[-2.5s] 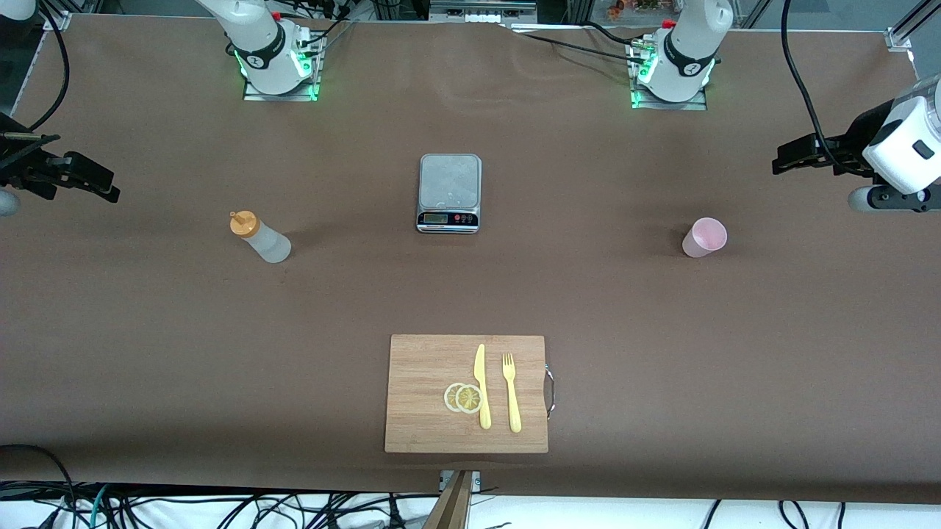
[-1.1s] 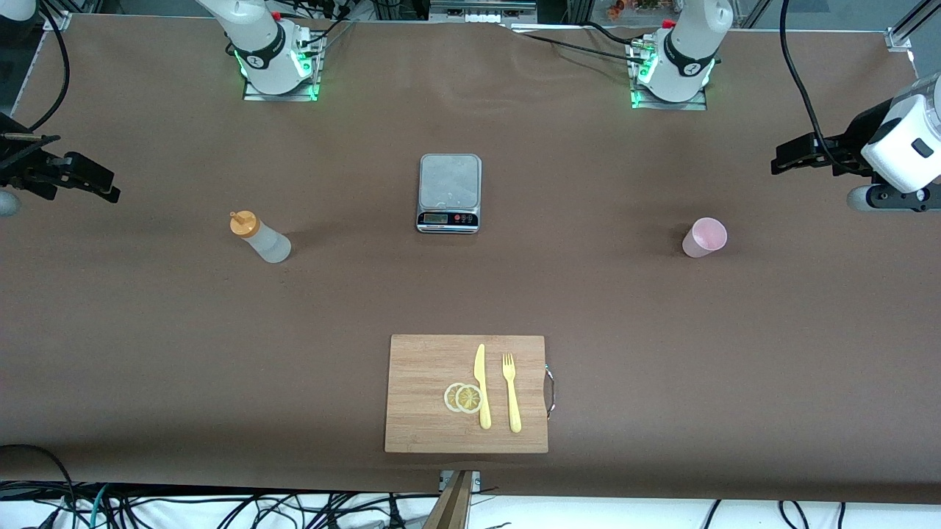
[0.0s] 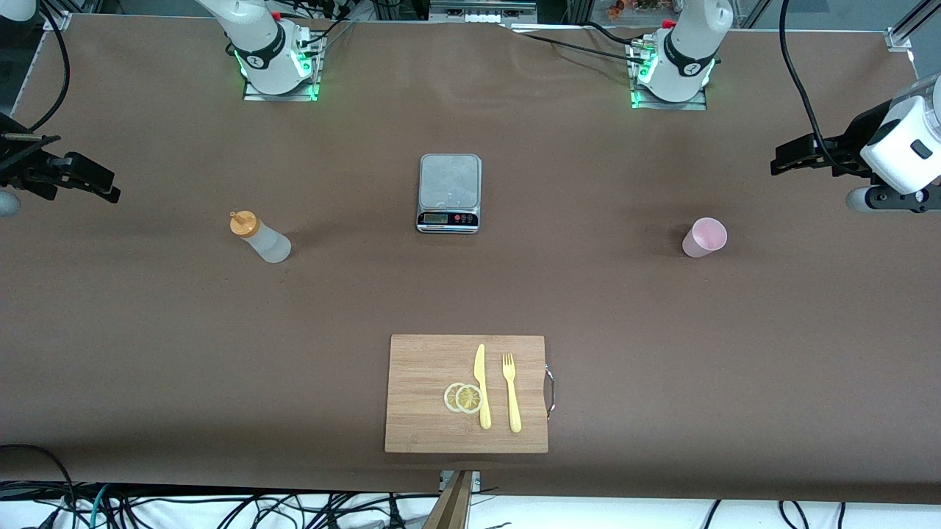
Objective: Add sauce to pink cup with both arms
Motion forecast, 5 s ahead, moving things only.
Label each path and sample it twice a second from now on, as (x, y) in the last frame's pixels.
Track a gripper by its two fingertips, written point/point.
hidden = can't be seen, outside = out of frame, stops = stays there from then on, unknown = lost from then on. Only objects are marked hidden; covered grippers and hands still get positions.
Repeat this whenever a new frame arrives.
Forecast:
pink cup: (704, 237) (704, 237) (704, 237) (704, 237) (704, 237) (704, 237) (704, 237) (704, 238) (704, 239) (656, 234) (593, 228)
robot's left gripper: (774, 168)/(830, 169) (774, 169)/(829, 170) (770, 179)/(824, 179) (754, 213)/(805, 213) (738, 239)/(781, 242) (717, 241)/(754, 243) (711, 238)/(747, 240) (708, 238)/(736, 241) (717, 240)/(721, 240) (705, 252)/(707, 252) (634, 245)/(636, 245)

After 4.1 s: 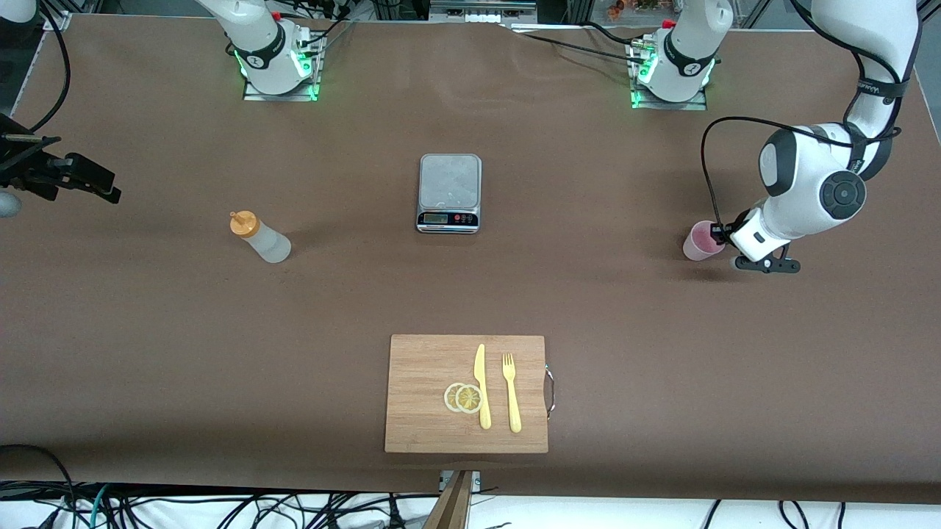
pink cup: (704, 240) (641, 233) (578, 226) (528, 204) hidden hidden hidden hidden (447, 172) stops
robot's left gripper: (718, 241)/(719, 241) (696, 254)/(698, 254) (603, 232)/(604, 233) (516, 188)/(518, 188) (475, 168)/(476, 169) (461, 169)/(462, 169) (457, 171)/(465, 173) (437, 164)/(475, 171) (503, 171)/(552, 175) (661, 198)/(712, 197) (764, 201)/(819, 205)
robot's right gripper: (56, 195)/(114, 198) (56, 195)/(114, 198) (56, 195)/(114, 198) (56, 195)/(114, 198) (56, 195)/(114, 198) (56, 195)/(115, 198) (56, 195)/(115, 198) (70, 204)/(127, 201) (110, 233)/(147, 199) (165, 258)/(168, 216) (216, 259)/(210, 219)

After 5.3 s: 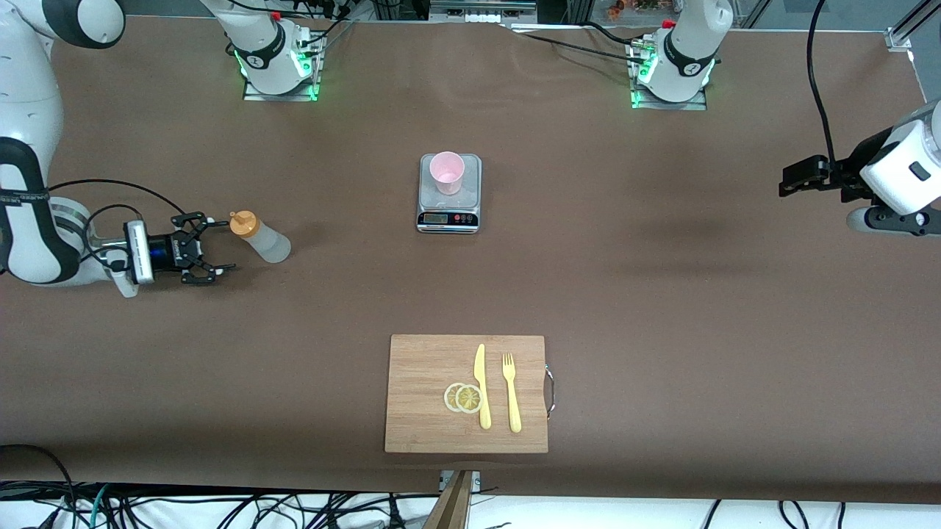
sauce bottle with orange cap: (262, 238) (264, 242) (269, 244) (275, 246) (275, 248) (277, 250) (298, 240) (344, 217) (377, 196) (383, 182) (383, 178)
robot's right gripper: (234, 263)/(228, 224) (269, 264)/(260, 227) (284, 266)/(272, 229) (292, 262)/(280, 227) (296, 249)/(291, 234) (298, 248)/(292, 236) (314, 237)/(309, 227) (351, 216)/(348, 206) (367, 196)/(365, 185) (376, 180)/(375, 169) (381, 179)/(380, 168)

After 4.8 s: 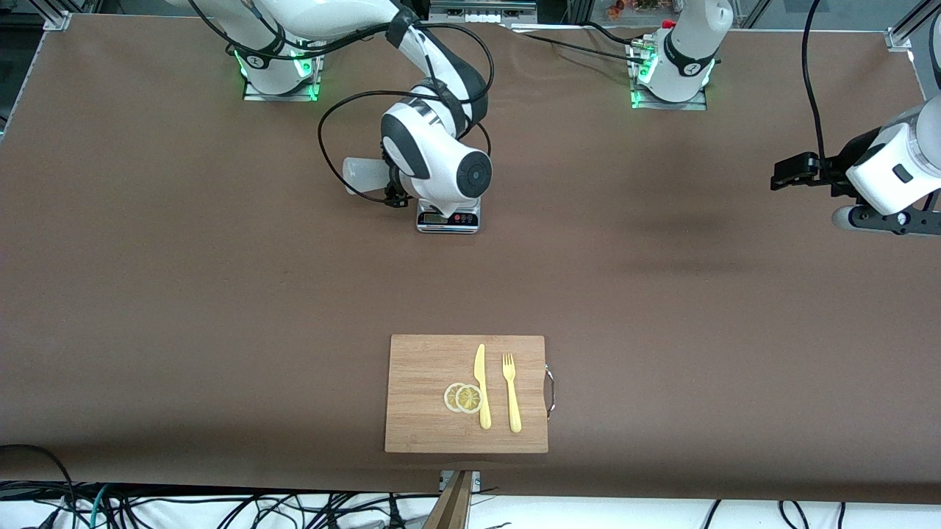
sauce bottle with orange cap: (387, 175) (380, 181) (372, 190) (348, 219) (298, 248) (268, 248) (257, 241) stops
robot's right gripper: (380, 178)/(379, 167) (383, 177)/(382, 166) (368, 191)/(367, 181) (354, 217)/(351, 206) (316, 247)/(312, 236) (292, 243)/(287, 233) (275, 233)/(270, 224) (281, 233)/(276, 222) (272, 248)/(256, 214) (243, 250)/(230, 215) (213, 254)/(199, 218)

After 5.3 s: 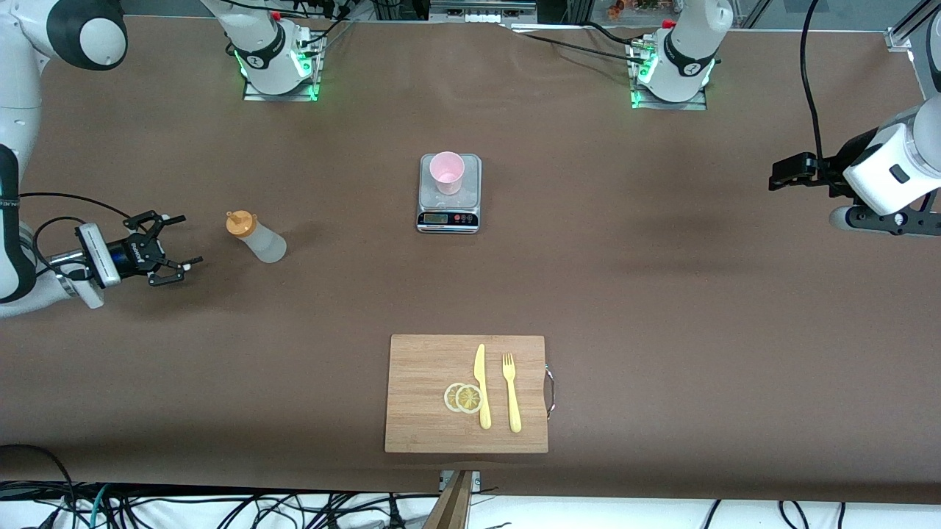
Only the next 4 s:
robot's right gripper: (202, 256)/(186, 218) (192, 256)/(174, 216) (187, 256)/(168, 214) (156, 243)/(153, 195) (145, 208)/(170, 165) (131, 190)/(180, 168) (107, 183)/(162, 179) (82, 168)/(140, 170) (65, 165)/(125, 168)

